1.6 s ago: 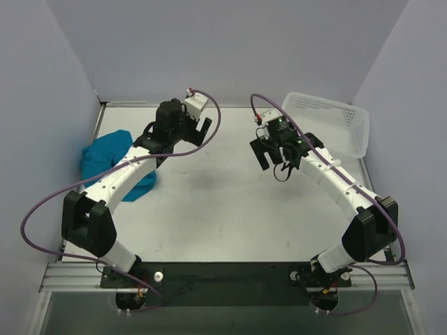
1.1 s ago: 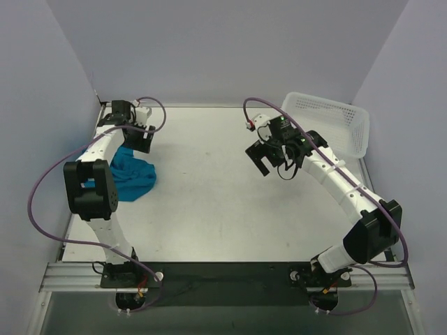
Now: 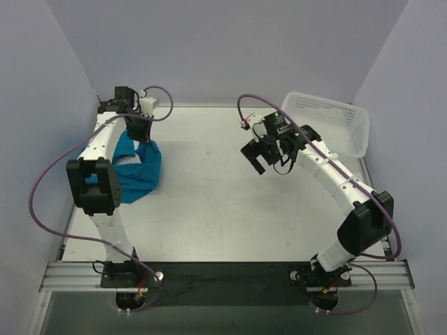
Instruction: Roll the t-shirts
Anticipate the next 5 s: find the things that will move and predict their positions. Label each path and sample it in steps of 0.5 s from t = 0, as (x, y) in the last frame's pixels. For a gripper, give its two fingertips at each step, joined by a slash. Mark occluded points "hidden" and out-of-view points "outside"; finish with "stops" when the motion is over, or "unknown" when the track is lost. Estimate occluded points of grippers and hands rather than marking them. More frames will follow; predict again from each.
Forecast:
teal t-shirt: (127, 171) (148, 169) (168, 168) (186, 168) (192, 176) (192, 177) (203, 165) (222, 145) (252, 159) (255, 173) (249, 175)
robot's left gripper: (150, 144)/(150, 144) (186, 87)/(186, 87) (180, 56)/(180, 56) (135, 102)/(150, 103) (147, 154)/(163, 155) (145, 155)/(161, 155) (144, 156)/(160, 157) (143, 150)/(159, 151) (156, 141)/(170, 145) (173, 162)/(186, 165) (172, 159)/(185, 161)
robot's right gripper: (256, 168)/(275, 150) (275, 142)/(300, 130) (277, 140)/(302, 129) (261, 156)/(280, 140) (234, 179)/(241, 165) (231, 188)/(235, 178) (231, 184)/(232, 183) (232, 103)/(233, 101) (236, 88)/(237, 86) (263, 112)/(266, 112) (269, 121)/(287, 120)

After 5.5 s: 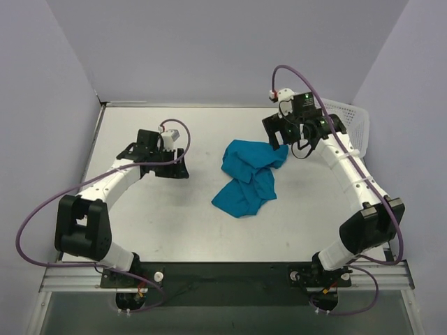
teal t-shirt: (249, 175) (249, 175) (249, 175) (241, 178) (220, 182) (188, 187) (187, 187) (189, 189) (202, 192) (214, 195) (214, 195)
robot's left gripper: (175, 174)/(189, 175) (188, 182)/(201, 186) (206, 195)/(216, 199) (217, 203)/(217, 203) (170, 175)/(170, 175) (164, 173)/(164, 173) (155, 180)/(155, 180) (149, 177)/(149, 177) (146, 167)/(146, 167) (152, 166)/(152, 166) (144, 161)/(152, 159)
robot's right gripper: (271, 142)/(291, 132) (269, 175)/(282, 162) (266, 172)/(279, 161) (267, 171)/(281, 160) (266, 169)/(279, 158) (220, 187)/(227, 169) (198, 199)/(202, 183) (217, 170)/(218, 168) (276, 163)/(280, 159) (268, 184)/(275, 173) (246, 217)/(245, 206)

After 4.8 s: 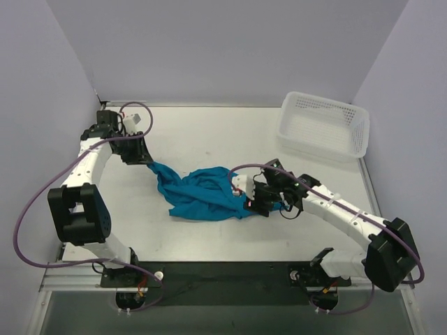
teal t-shirt: (214, 195) (214, 194) (214, 194) (214, 194) (214, 194) (218, 192) (226, 188) (233, 185) (238, 183) (228, 176) (215, 175)
robot's left gripper: (147, 163)/(153, 161) (144, 160)/(152, 158) (144, 160)/(152, 158) (144, 162)/(152, 160) (143, 164)/(151, 163) (143, 164)/(151, 162) (155, 157)/(163, 157) (169, 157)/(177, 157) (181, 166)/(186, 167) (159, 152)/(159, 152) (157, 184)/(163, 195)
robot's right gripper: (251, 211)/(252, 199) (244, 219)/(242, 208) (242, 219)/(240, 209) (243, 219)/(241, 210) (242, 214)/(241, 209) (246, 202)/(246, 200) (263, 126)/(264, 125) (288, 102)/(290, 101) (298, 123)/(300, 122) (289, 116)/(291, 115) (300, 150)/(301, 148)

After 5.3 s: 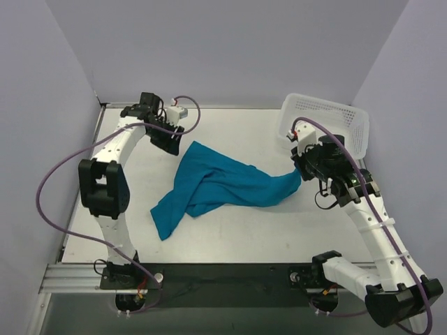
teal t-shirt: (217, 186) (217, 186) (217, 186) (217, 186) (217, 186) (217, 186) (217, 186) (216, 184) (211, 165) (209, 134) (203, 131)
robot's left gripper: (169, 147)/(179, 152) (185, 139)/(195, 141) (192, 140)/(199, 142) (193, 141)/(197, 142) (199, 140)/(199, 140) (190, 139)/(197, 142) (193, 141)/(198, 143) (197, 143)/(197, 143) (161, 110)/(161, 110) (108, 78)/(108, 78) (81, 71)/(81, 71)
robot's right gripper: (296, 162)/(298, 161) (296, 166)/(298, 165) (297, 165)/(299, 164) (297, 165)/(298, 164) (296, 165)/(298, 164) (296, 163)/(298, 162) (296, 164)/(298, 163) (297, 163)/(299, 162) (299, 120)/(300, 119) (306, 66)/(308, 65) (314, 54)/(317, 52)

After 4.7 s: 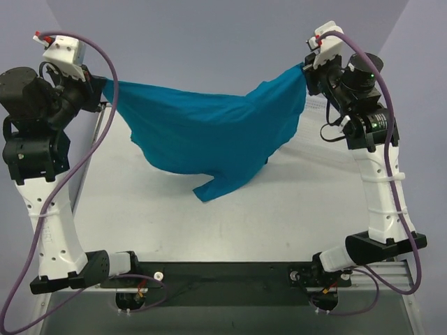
teal t-shirt: (214, 131) (196, 131) (208, 175) (214, 198) (213, 201) (212, 177) (199, 119) (191, 145) (183, 191) (210, 207) (216, 193)
robot's left gripper: (102, 78)/(102, 78) (60, 80)/(60, 80) outside (31, 82)/(31, 82) (136, 134)/(136, 134) (142, 121)/(142, 121) (101, 77)/(101, 77) (35, 107)/(35, 107) outside (123, 130)/(123, 130) (136, 151)/(136, 151)
robot's right gripper: (302, 64)/(304, 63) (352, 57)/(355, 55) (437, 96)/(443, 94) (402, 74)/(407, 72) (282, 115)/(283, 114) (272, 95)/(273, 94) (269, 74)/(271, 72) (318, 98)/(320, 95) (384, 84)/(389, 81) (265, 106)/(267, 105) (245, 118)/(246, 117)

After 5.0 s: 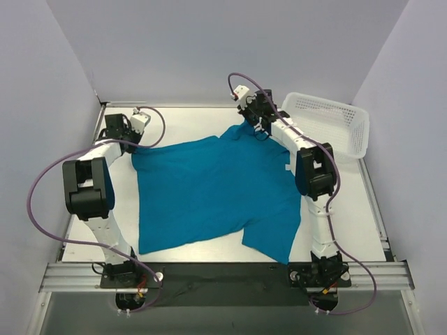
teal t-shirt: (215, 191) (208, 181) (205, 177) (201, 173) (200, 173) (200, 178) (200, 183) (200, 184) stops
robot's left gripper: (135, 145)/(135, 145) (132, 124)/(132, 124) (127, 111)/(127, 111) (133, 120)/(133, 120) (128, 122)/(128, 122) (126, 131)/(126, 131) (124, 141)/(124, 141) (126, 154)/(126, 154) (127, 160)/(127, 160) stops
robot's right gripper: (245, 117)/(246, 116) (246, 108)/(247, 107) (246, 109)/(247, 107) (250, 112)/(251, 111) (254, 114)/(255, 113) (257, 123)/(258, 122) (252, 146)/(253, 144) (257, 152)/(258, 151) (259, 163)/(260, 162) (261, 169)/(262, 168) (262, 173)/(263, 171)

